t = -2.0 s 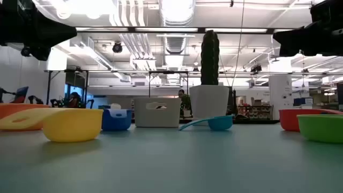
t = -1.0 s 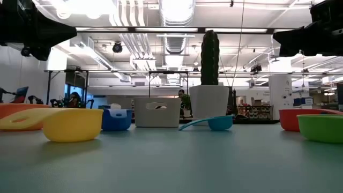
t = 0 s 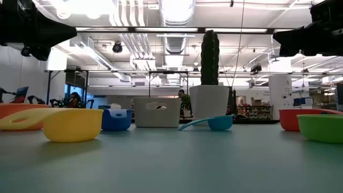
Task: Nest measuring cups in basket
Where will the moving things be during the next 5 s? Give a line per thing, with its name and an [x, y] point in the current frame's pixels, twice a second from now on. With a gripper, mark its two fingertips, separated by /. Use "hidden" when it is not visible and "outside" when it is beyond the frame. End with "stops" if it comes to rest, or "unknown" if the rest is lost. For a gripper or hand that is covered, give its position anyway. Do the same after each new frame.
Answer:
robot's left gripper: [77, 33]/[76, 31] [77, 33]/[76, 31] [77, 33]/[76, 31] [75, 25]/[75, 22] outside outside outside outside outside outside [248, 44]/[250, 43]
robot's right gripper: [275, 41]/[275, 42] [275, 41]/[275, 42] [275, 41]/[275, 41] [273, 39]/[272, 39] [270, 20]/[269, 21] [266, 20]/[266, 20] [260, 41]/[260, 41] [263, 48]/[263, 49] [254, 18]/[254, 19] outside outside

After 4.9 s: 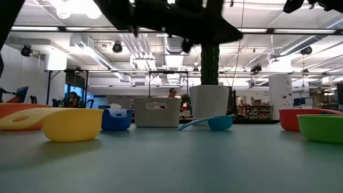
red measuring cup: [304, 119] [304, 119] [304, 119] [304, 119] [304, 119] [305, 118] [307, 117] [306, 114] [301, 111] [250, 94] [187, 75]
robot's left gripper: [241, 37]/[243, 35] [271, 64]/[273, 63] [272, 77]/[274, 77] [270, 73]/[275, 74] [285, 71]/[297, 72] [297, 97]/[305, 101] [293, 110]/[298, 114] [292, 108]/[294, 110] [295, 105]/[295, 105] [284, 68]/[284, 68] [210, 44]/[210, 44]

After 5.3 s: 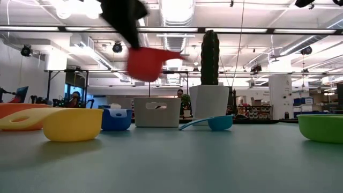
red measuring cup: [149, 63] [73, 72] [37, 85] [24, 101] [20, 109] [19, 113] [19, 113] [19, 113] [19, 113] [17, 113] [14, 113]
robot's left gripper: [135, 49]/[135, 49] [55, 59]/[55, 59] [23, 72]/[23, 72] [17, 87]/[16, 87] [20, 85]/[13, 86] [75, 67]/[75, 67] [77, 100]/[77, 100] [73, 109]/[73, 109] [61, 109]/[61, 109] [74, 104]/[74, 104] [43, 114]/[43, 114]

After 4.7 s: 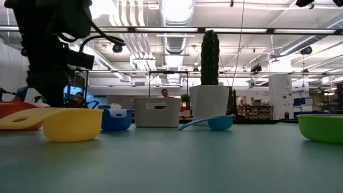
robot's left gripper: [60, 113]/[60, 113] [19, 112]/[19, 112] [17, 101]/[17, 101] [10, 109]/[10, 109] outside outside [17, 73]/[17, 73] [56, 22]/[56, 22] [85, 32]/[85, 32] [105, 39]/[105, 39] [125, 80]/[125, 80]

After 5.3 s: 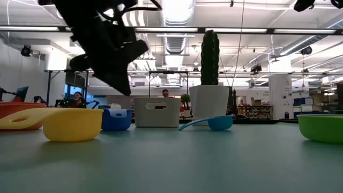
dark blue measuring cup: [116, 120] [116, 120] [116, 120] [117, 120] [118, 120] [101, 94] [52, 72] [40, 80] [27, 88] [17, 97] [15, 107]
robot's left gripper: [129, 93]/[129, 93] [130, 92]/[136, 92] [128, 107]/[139, 109] [130, 111]/[135, 112] [132, 114]/[132, 114] [121, 85]/[121, 85] [66, 72]/[66, 72] [41, 63]/[41, 63] [31, 83]/[31, 83] [30, 92]/[30, 92] [30, 93]/[31, 93]

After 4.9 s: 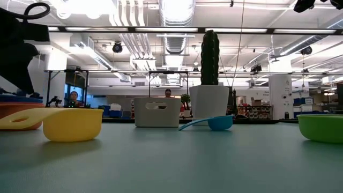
robot's left gripper: [30, 92]/[31, 93] [26, 90]/[28, 91] outside outside outside outside outside [50, 26]/[50, 26] [60, 33]/[60, 33] [64, 41]/[64, 41] [72, 52]/[72, 52]

